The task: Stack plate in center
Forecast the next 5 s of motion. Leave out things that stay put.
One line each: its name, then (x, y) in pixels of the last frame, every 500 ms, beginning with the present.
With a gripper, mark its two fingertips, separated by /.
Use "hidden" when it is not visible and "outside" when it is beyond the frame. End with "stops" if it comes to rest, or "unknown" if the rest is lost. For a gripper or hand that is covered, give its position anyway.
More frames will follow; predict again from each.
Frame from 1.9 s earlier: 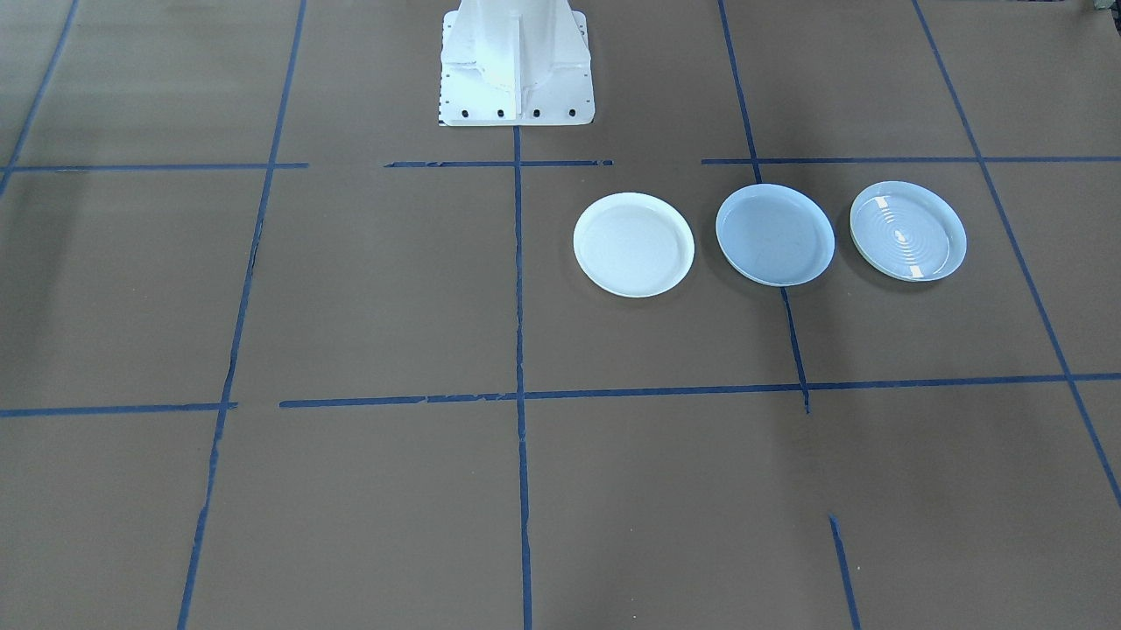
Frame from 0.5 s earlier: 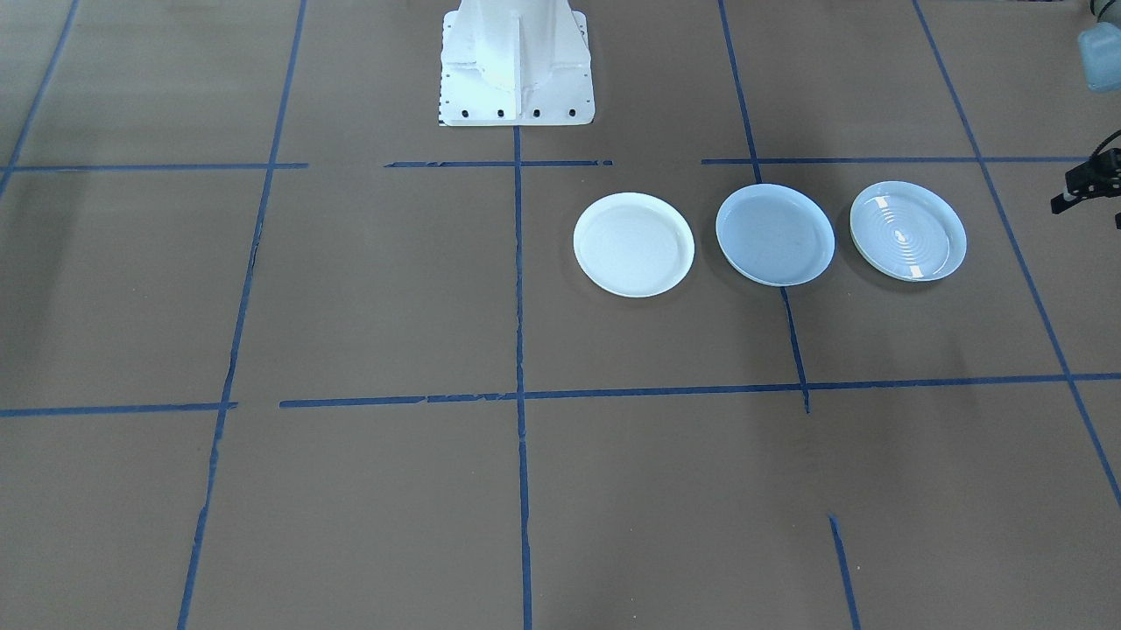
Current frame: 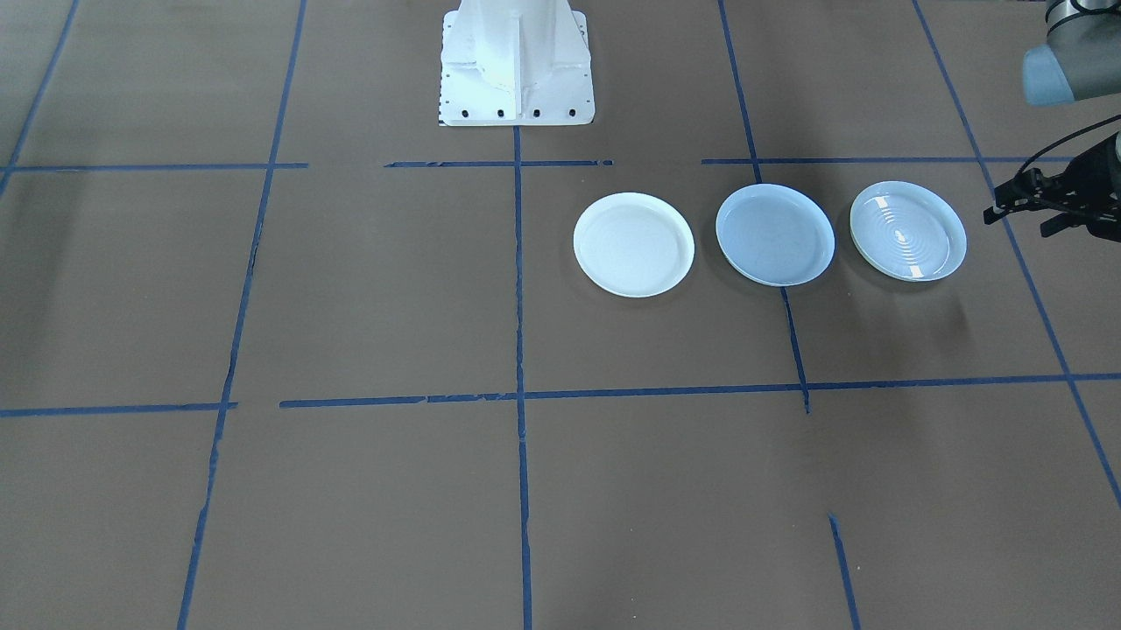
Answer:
light blue plate: (907, 231) (907, 231) (907, 231) (908, 229) (909, 228) (911, 226) (897, 226) (871, 227) (842, 227) (813, 225) (784, 224)
black gripper: (986, 220)/(1042, 234) (965, 225)/(1011, 236) (946, 229)/(982, 238) (952, 230)/(973, 236) (957, 231)/(964, 233) (961, 230)/(965, 233) (949, 226)/(953, 229) (926, 220)/(931, 224) (898, 218)/(903, 221) (868, 217)/(872, 220) (838, 215)/(843, 219)

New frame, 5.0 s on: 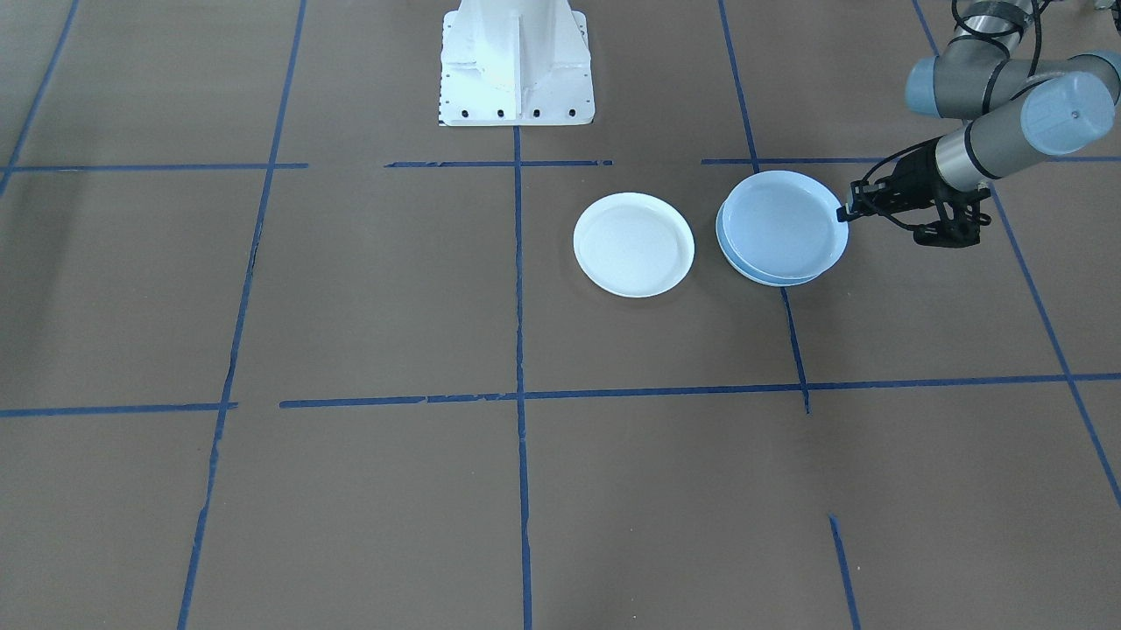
white plate: (634, 245) (634, 245) (634, 245) (634, 245) (634, 245) (634, 245) (630, 242) (622, 238) (624, 234) (665, 231) (710, 226)
black gripper: (839, 215)/(843, 219) (821, 213)/(850, 220) (785, 217)/(827, 221) (739, 224)/(787, 222) (680, 213)/(727, 205) (650, 213)/(690, 201) (649, 215)/(677, 205) (655, 214)/(671, 209) (669, 213)/(674, 212) (715, 212)/(721, 213) (763, 211)/(768, 213)

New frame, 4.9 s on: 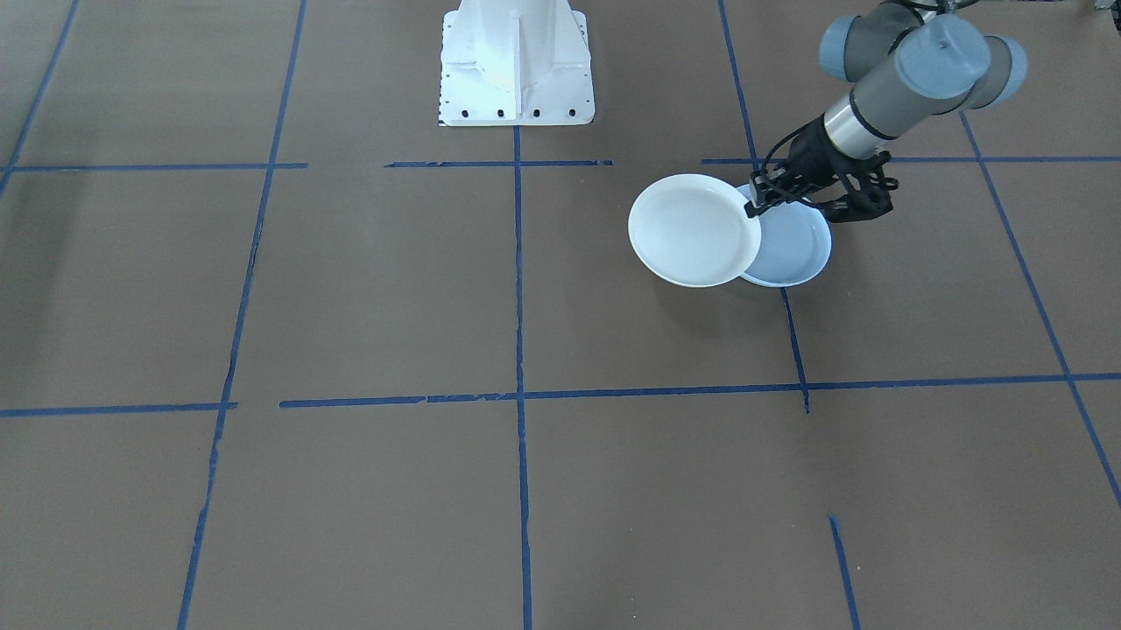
white plate: (694, 229) (747, 219) (767, 219) (769, 225) stops
black gripper: (748, 212)/(753, 214) (800, 209)/(804, 212) (818, 211)/(828, 215) (819, 214)/(837, 220) (819, 218)/(847, 224) (868, 216)/(904, 226) (937, 211)/(984, 227) (1017, 220)/(1082, 237) outside outside outside

